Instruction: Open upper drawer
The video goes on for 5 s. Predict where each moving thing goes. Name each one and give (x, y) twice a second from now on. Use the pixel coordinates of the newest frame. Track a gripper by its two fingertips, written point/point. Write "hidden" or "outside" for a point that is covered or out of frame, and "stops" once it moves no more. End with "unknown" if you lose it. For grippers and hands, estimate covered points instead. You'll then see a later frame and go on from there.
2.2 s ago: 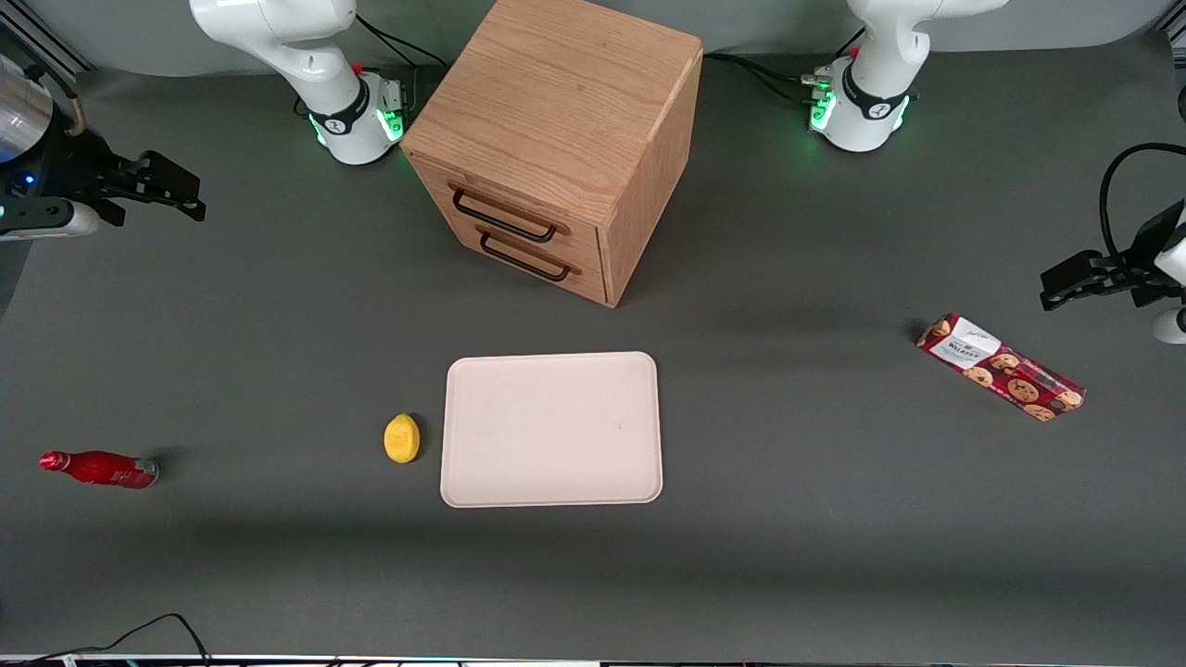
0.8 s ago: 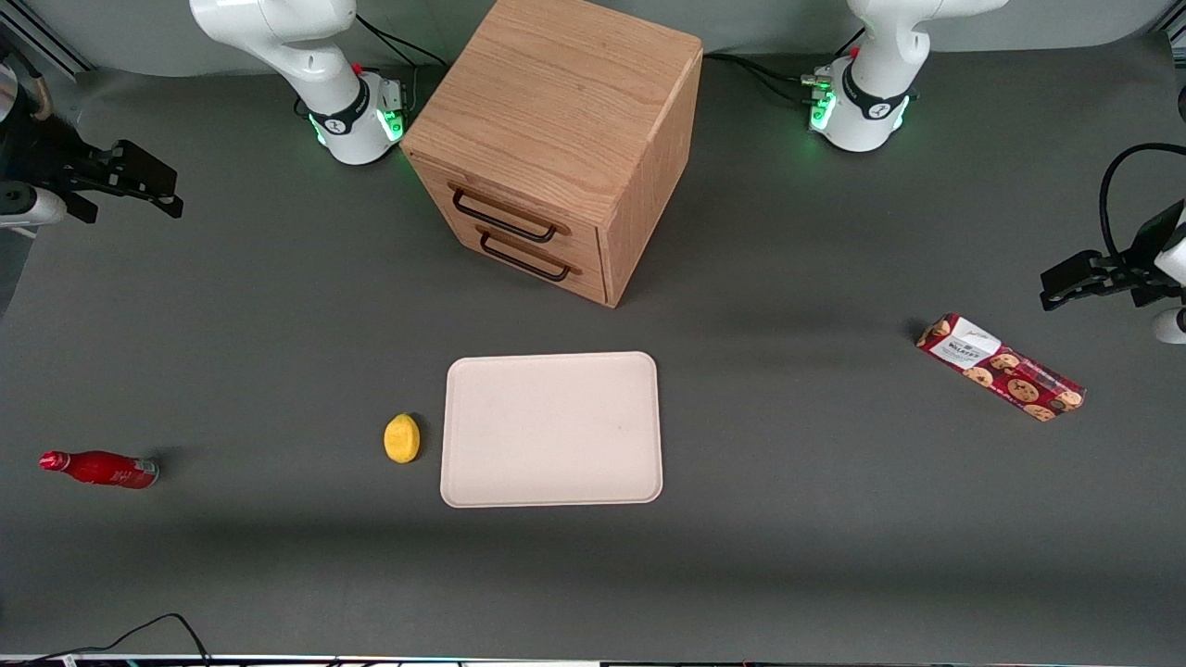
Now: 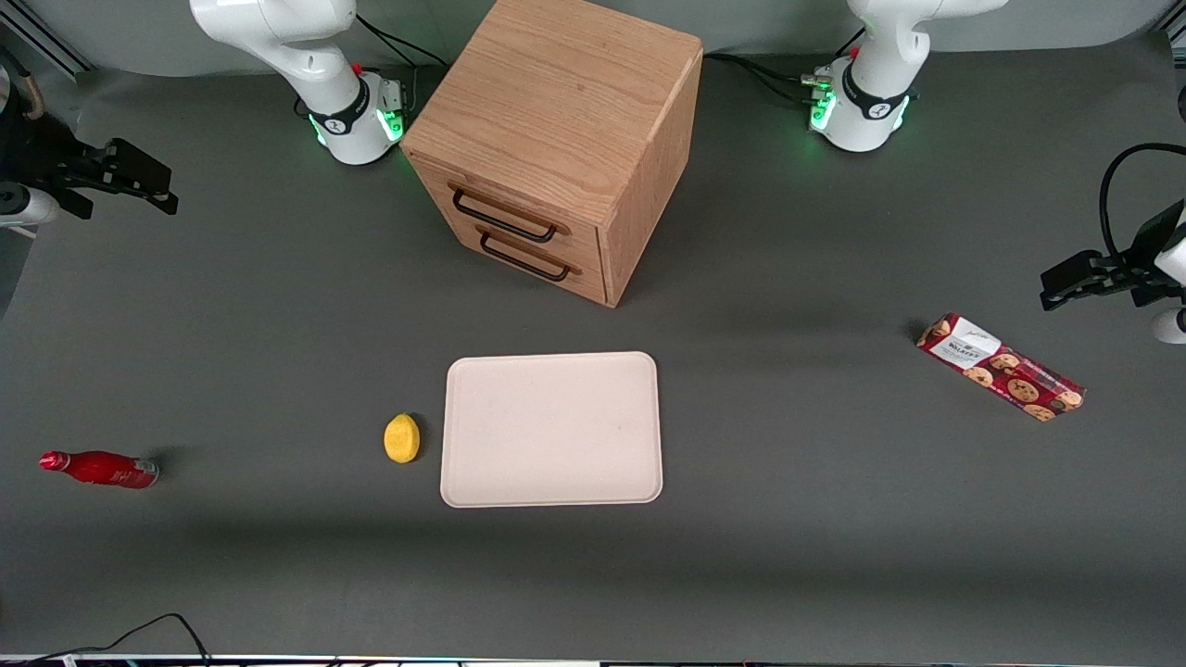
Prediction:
gripper: (95, 212)/(173, 208) (200, 187)/(278, 168) (318, 141)/(390, 109) (336, 141)/(406, 108) (405, 142)/(455, 86) (436, 179)/(467, 114) (426, 195)/(458, 132) (447, 254)/(480, 197) (470, 269)/(501, 217) stops

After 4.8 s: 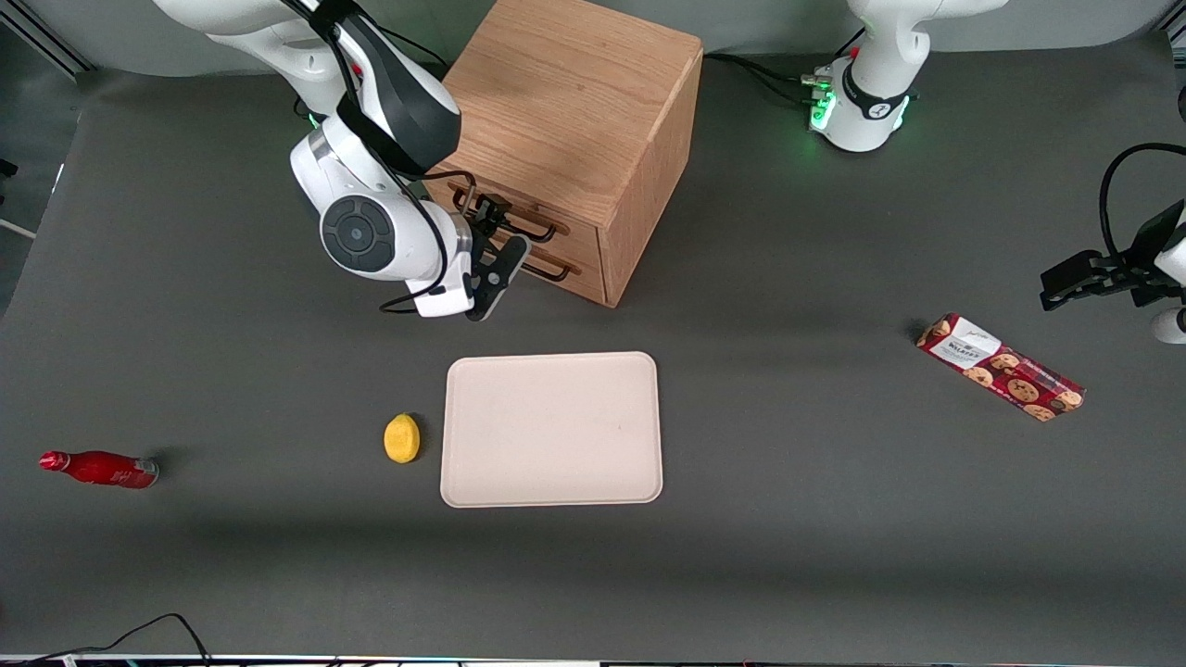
wooden upper drawer with black handle: (537, 150) (537, 150) (537, 150) (537, 150) (532, 160) (527, 170) (522, 180) (513, 197) (509, 205) (502, 219) (494, 234)
gripper: (473, 270)/(503, 222) (478, 268)/(509, 222) (481, 267)/(512, 221) (482, 269)/(513, 224) (473, 279)/(506, 235) (465, 288)/(498, 244) (456, 300)/(489, 257) (443, 319)/(477, 276) (442, 332)/(476, 289) (423, 346)/(456, 301) (411, 358)/(444, 314)

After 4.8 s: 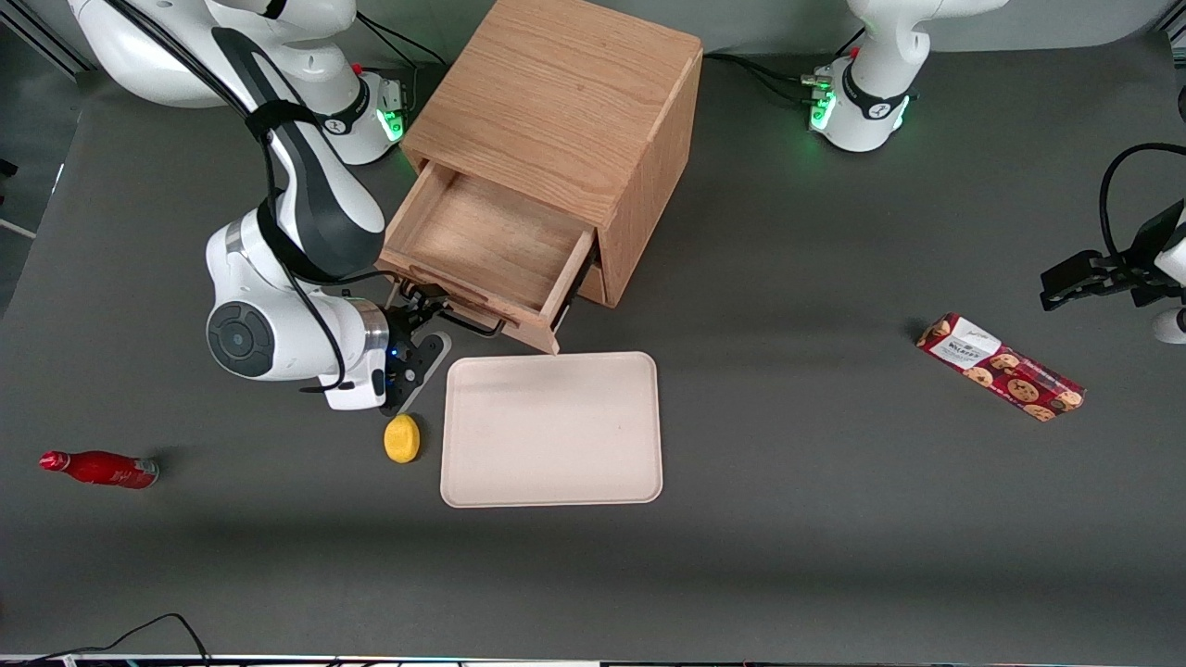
wooden upper drawer with black handle: (497, 228) (487, 247) (479, 261) (472, 275) (465, 285) stops
gripper: (414, 354)/(446, 309) (398, 371)/(431, 325) (383, 382)/(417, 337) (366, 400)/(400, 354) (350, 411)/(383, 363) (348, 414)/(379, 364) (347, 415)/(377, 365) (335, 416)/(368, 367) (335, 414)/(369, 365) (314, 400)/(354, 351) (239, 318)/(298, 276)

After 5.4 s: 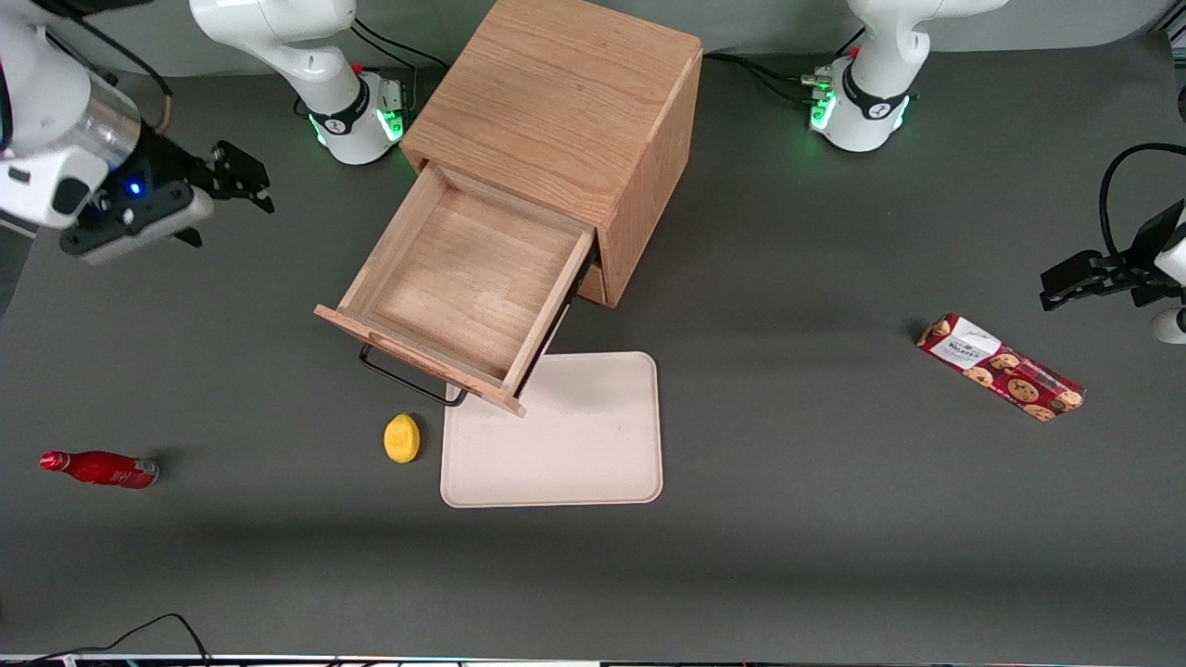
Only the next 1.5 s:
gripper: (204, 241)/(270, 210) (143, 220)/(214, 195) (141, 245)/(213, 227) (141, 230)/(213, 223)

